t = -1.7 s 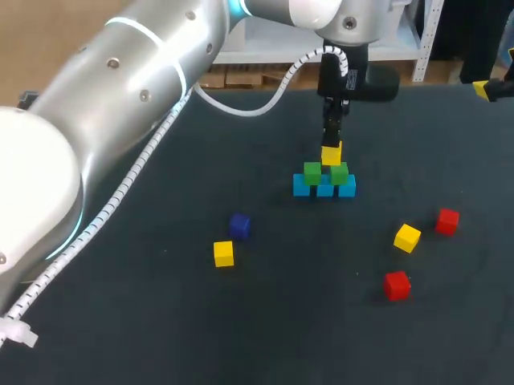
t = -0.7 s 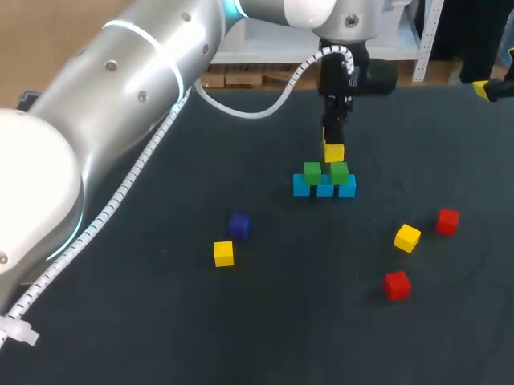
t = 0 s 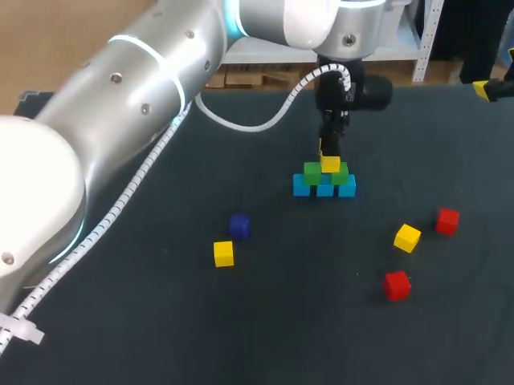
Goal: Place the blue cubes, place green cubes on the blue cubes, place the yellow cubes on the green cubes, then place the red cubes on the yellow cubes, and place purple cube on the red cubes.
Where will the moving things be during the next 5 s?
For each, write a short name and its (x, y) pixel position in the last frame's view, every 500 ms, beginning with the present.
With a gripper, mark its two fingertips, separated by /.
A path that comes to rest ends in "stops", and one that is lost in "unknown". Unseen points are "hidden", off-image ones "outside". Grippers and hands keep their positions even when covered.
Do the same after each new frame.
robot's left gripper: (326, 153)/(328, 163) (322, 153)/(324, 163) (324, 152)/(325, 162) (324, 153)/(325, 163) (324, 154)/(325, 164) (324, 154)/(325, 164) (324, 154)/(326, 164) (325, 147)/(328, 171) (322, 137)/(327, 165) (308, 131)/(320, 159) (284, 152)/(302, 179)

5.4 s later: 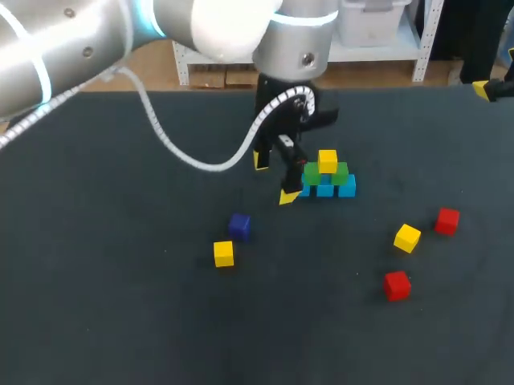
yellow cube: (224, 254) (224, 254) (224, 254) (224, 254) (224, 254) (224, 254) (226, 252) (231, 245) (240, 233) (261, 196) (282, 160)
robot's left gripper: (263, 167)/(285, 198) (238, 192)/(264, 227) (228, 216)/(254, 250) (215, 227)/(231, 263) (223, 230)/(230, 269) (227, 236)/(231, 274) (220, 243)/(222, 279) (220, 253)/(221, 267) (227, 231)/(227, 245) (247, 185)/(246, 197) (276, 154)/(275, 165)

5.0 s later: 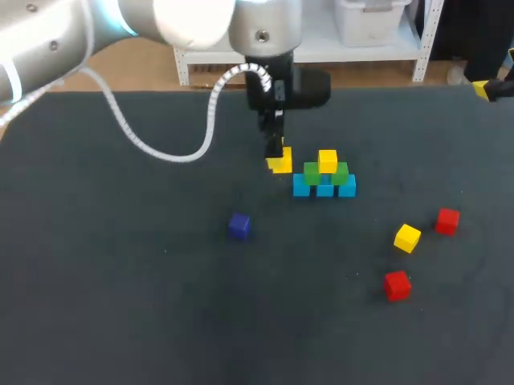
yellow cube: (282, 160) (297, 163) (310, 165) (309, 162) (305, 163) (306, 162) (308, 161) stops
robot's left gripper: (276, 154)/(275, 165) (297, 146)/(296, 156) (304, 159)/(305, 168) (303, 156)/(305, 166) (300, 156)/(300, 166) (302, 155)/(302, 165) (305, 155)/(304, 165) stops

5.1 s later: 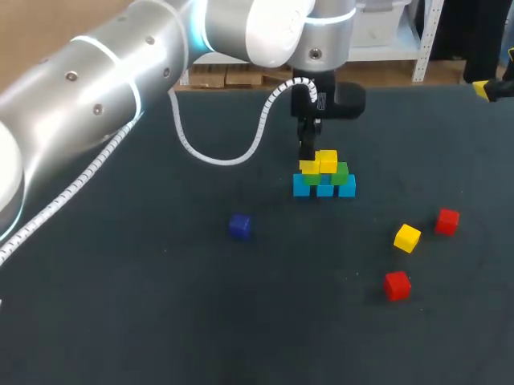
robot's left gripper: (307, 155)/(306, 166) (308, 151)/(307, 172) (308, 142)/(308, 171) (298, 125)/(304, 154) (265, 135)/(275, 164) (236, 148)/(251, 179) (238, 151)/(250, 184) (249, 129)/(268, 159) (201, 130)/(231, 156) (184, 135)/(216, 161) (183, 128)/(214, 155)

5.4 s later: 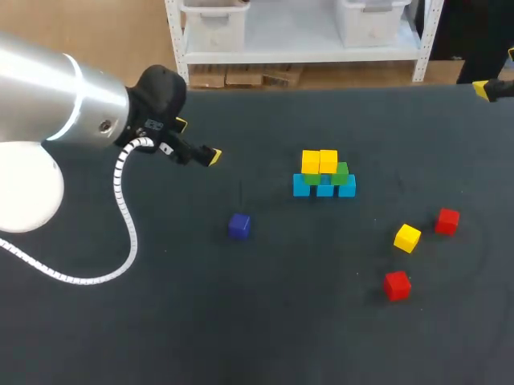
robot's right gripper: (479, 88)/outside (472, 99)/(503, 65) (462, 118)/(487, 81) (439, 155)/(448, 108) (428, 195)/(430, 147) (435, 224)/(432, 177) (431, 223)/(431, 179) (434, 225)/(438, 182) (429, 229)/(442, 195) (407, 233)/(421, 198) (392, 244)/(406, 212)

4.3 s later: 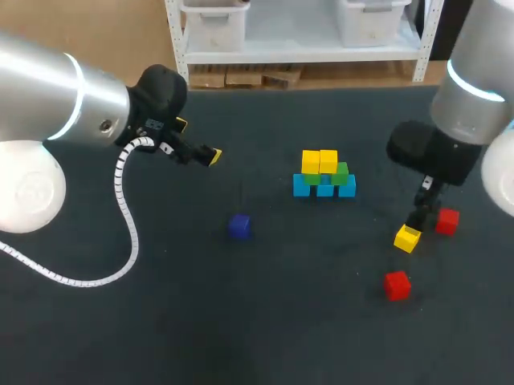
yellow cube: (407, 238) (407, 238) (407, 238) (407, 238) (402, 230) (391, 214) (380, 198) (372, 178) (369, 166) (364, 163) (353, 163)
robot's right gripper: (415, 230)/(430, 194) (396, 240)/(409, 207) (399, 244)/(414, 213) (411, 247)/(424, 215) (404, 242)/(412, 220) (397, 230)/(398, 217) (390, 206)/(388, 192) (371, 186)/(367, 172) (374, 171)/(372, 159) (367, 171)/(365, 158) (355, 170)/(353, 158)

